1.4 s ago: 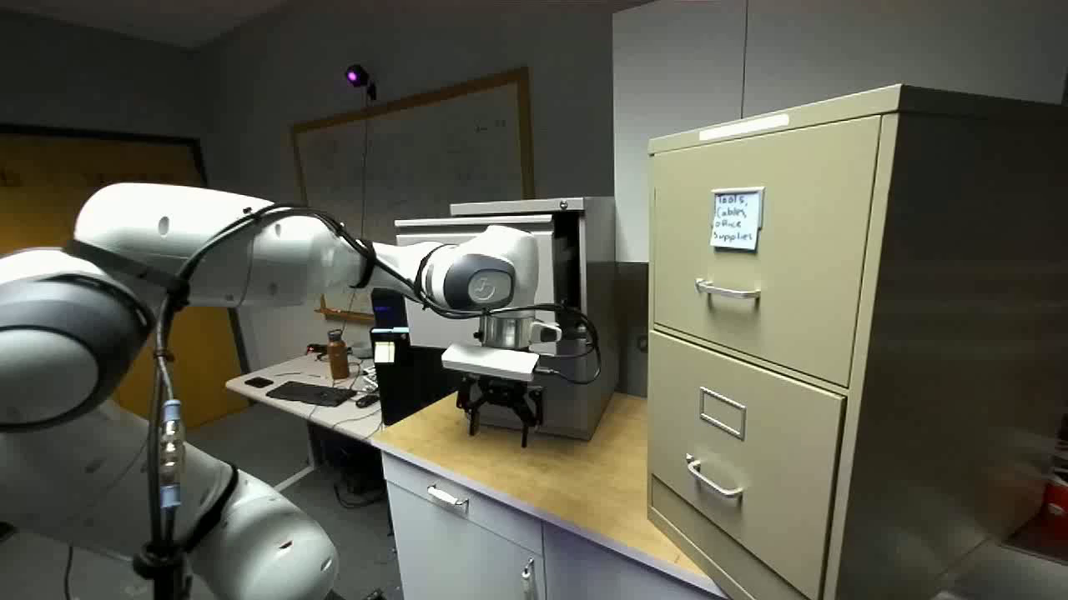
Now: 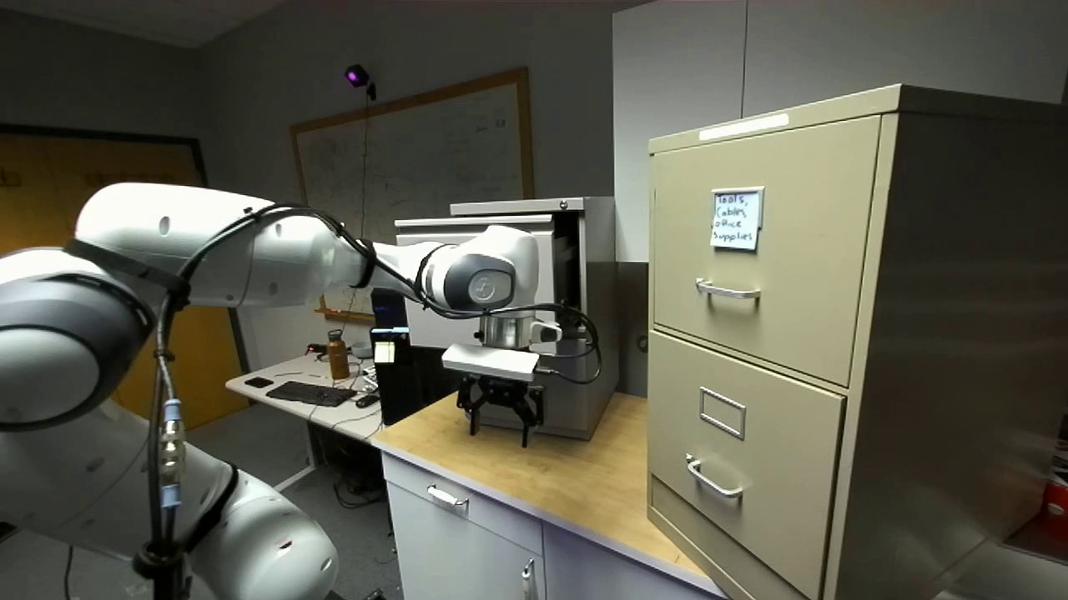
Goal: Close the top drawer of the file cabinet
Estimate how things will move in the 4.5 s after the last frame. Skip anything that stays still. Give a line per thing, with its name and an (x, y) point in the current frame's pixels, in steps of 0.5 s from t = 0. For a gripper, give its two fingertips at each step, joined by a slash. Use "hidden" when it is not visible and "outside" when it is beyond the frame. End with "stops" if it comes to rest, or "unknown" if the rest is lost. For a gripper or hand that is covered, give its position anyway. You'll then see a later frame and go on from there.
gray file cabinet drawer: (487, 283) (487, 283) (487, 283) (487, 283) (487, 283) (487, 283) (490, 283) (500, 280) (509, 276) (517, 273)
gripper: (525, 444)/(477, 434) (528, 431)/(481, 423) (521, 391)/(486, 391) (504, 341)/(496, 342) (489, 307)/(487, 307) (474, 293)/(472, 293) (468, 287)/(467, 287) (477, 282)/(475, 282) (490, 275)/(488, 275) (497, 268)/(495, 268)

